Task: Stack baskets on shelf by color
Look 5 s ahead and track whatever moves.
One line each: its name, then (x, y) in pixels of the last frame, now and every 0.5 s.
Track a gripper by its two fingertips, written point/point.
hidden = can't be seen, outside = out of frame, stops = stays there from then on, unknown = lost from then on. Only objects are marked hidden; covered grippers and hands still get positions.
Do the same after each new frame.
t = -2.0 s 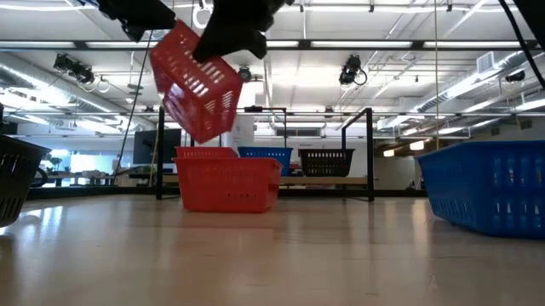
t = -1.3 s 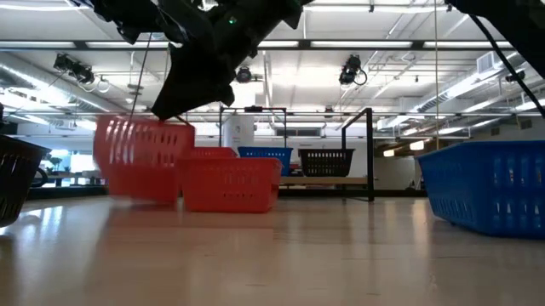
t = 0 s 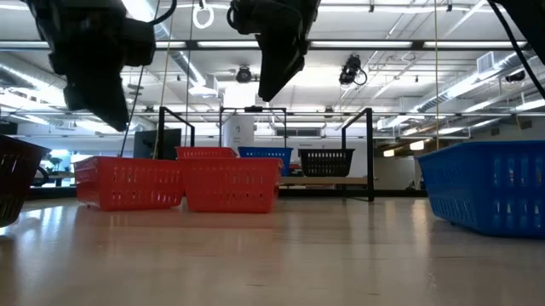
red plastic basket: (131, 183) (141, 175) (137, 172) (128, 170) (135, 144) (170, 84) (185, 95) (200, 106) (208, 121) (208, 129) (205, 133)
red plastic basket: (230, 184) (236, 184) (239, 184) stops
robot's left gripper: (124, 129)/(126, 122) (126, 166)/(131, 161) (131, 167)/(135, 158) (115, 197)/(114, 197) (140, 138)/(140, 138) (170, 93)/(170, 93) (200, 91)/(200, 91) (205, 106)/(205, 106) (208, 127)/(208, 126) (204, 131)/(204, 131) (202, 139)/(202, 139)
robot's right gripper: (263, 97)/(267, 100) (275, 101)/(275, 104) (280, 106)/(280, 109) (281, 107)/(281, 109) (309, 111)/(307, 113) (341, 55)/(338, 63) outside outside outside/(387, 3) (404, 49)/(408, 49) (398, 51)/(404, 51)

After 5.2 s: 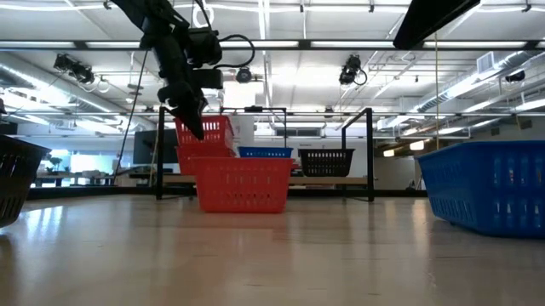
red plastic basket: (204, 135) (204, 143) (203, 151) (203, 159) (203, 159) (204, 159) (204, 159) (204, 159) (204, 159) (203, 159) (199, 158)
robot's left gripper: (203, 138)/(202, 138) (204, 138)/(202, 138) (204, 138)/(204, 138) (205, 138)/(204, 138) (209, 147)/(208, 147) (194, 161)/(192, 160) (199, 158)/(197, 159) (220, 138)/(218, 140) (215, 144)/(212, 146) (203, 161)/(200, 160) (193, 162)/(189, 160)
robot's right gripper: (398, 51)/(404, 51) (397, 50)/(404, 51) (397, 50)/(403, 51) (397, 50)/(403, 50) (398, 49)/(404, 50) (399, 50)/(405, 50) (400, 48)/(405, 49) (399, 43)/(403, 43) (405, 38)/(408, 38) stops

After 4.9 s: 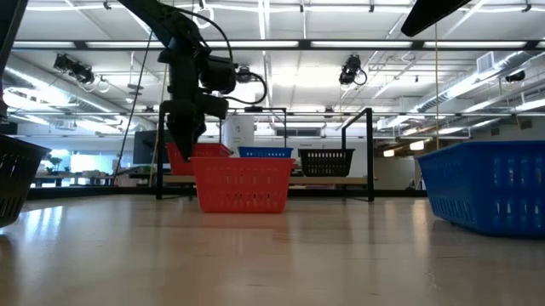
robot's left gripper: (191, 162)/(188, 160) (195, 161)/(191, 160) (192, 161)/(189, 161) (191, 161)/(190, 161) (191, 161)/(189, 161) (192, 161)/(188, 161) (191, 158)/(187, 158) (194, 141)/(190, 142) (202, 114)/(201, 113) (227, 88)/(223, 83) (231, 66)/(223, 59)
robot's right gripper: (406, 38)/(408, 38) (406, 38)/(408, 38) (406, 38)/(409, 39) (406, 38)/(409, 38) (406, 38)/(409, 39) (406, 37)/(410, 38) (406, 35)/(410, 37) (405, 35)/(409, 37) (403, 45)/(408, 47) (483, 81)/(476, 87) (540, 54)/(540, 72)

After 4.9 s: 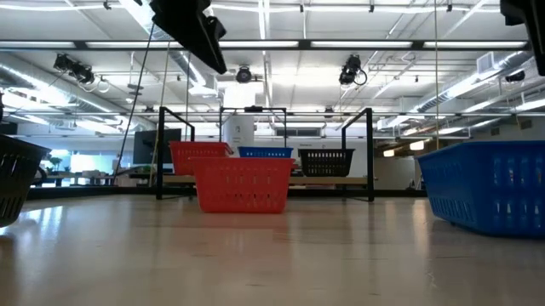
red plastic basket: (243, 184) (243, 184) (243, 184) (243, 184) (243, 184) (243, 184) (243, 184) (243, 184) (243, 184) (216, 184) (195, 184)
blue plastic basket: (492, 188) (492, 188) (492, 188) (492, 188) (515, 174) (521, 179) (520, 188) (525, 187) (482, 188) (375, 151) (295, 89)
robot's left gripper: (224, 72)/(214, 66) (246, 83)/(240, 80) (248, 50)/(248, 45) (206, 21)/(202, 11) outside outside outside outside outside outside (189, 4)/outside
robot's right gripper: outside (420, 85)/(438, 96) (451, 146)/(468, 148) (418, 149)/(439, 152) (440, 181)/(457, 181) (476, 178)/(489, 178) (542, 163)/outside outside (505, 168)/(505, 169) (367, 132)/(366, 133) (311, 33)/(311, 33)

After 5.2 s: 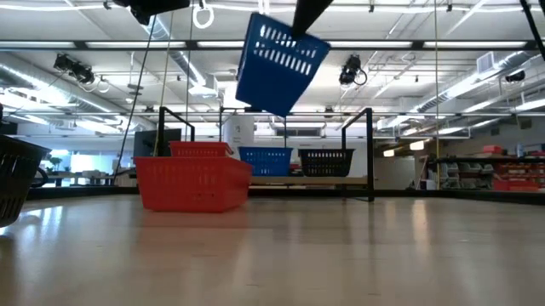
blue plastic basket: (279, 65) (268, 94) (265, 115) (266, 131) (267, 140) (268, 139) (270, 141) (275, 152) (273, 159) stops
robot's left gripper: (190, 3)/outside (191, 0)/outside outside outside stops
robot's right gripper: (296, 40)/(296, 40) (278, 76)/(278, 76) (272, 96)/(272, 96) (272, 117)/(272, 117) (273, 126)/(273, 126) (273, 123)/(273, 123) (276, 128)/(276, 128) (270, 133)/(271, 131) (268, 133)/(269, 131) (271, 137)/(272, 137) (269, 138)/(270, 138)

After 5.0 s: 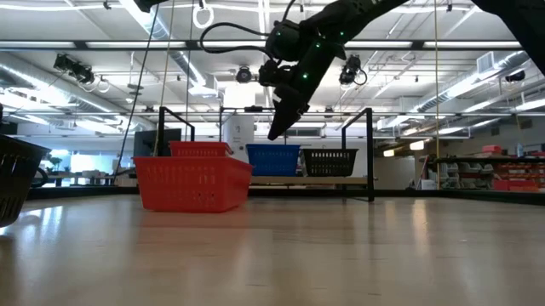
robot's right gripper: (269, 138)/(270, 138) (270, 151)/(271, 150) (265, 156)/(266, 155) (255, 150)/(256, 150) (253, 150)/(254, 150) (251, 149)/(252, 149) (247, 128)/(248, 128) (260, 119)/(262, 121) (344, 115)/(346, 121) (470, 44)/(480, 58) outside

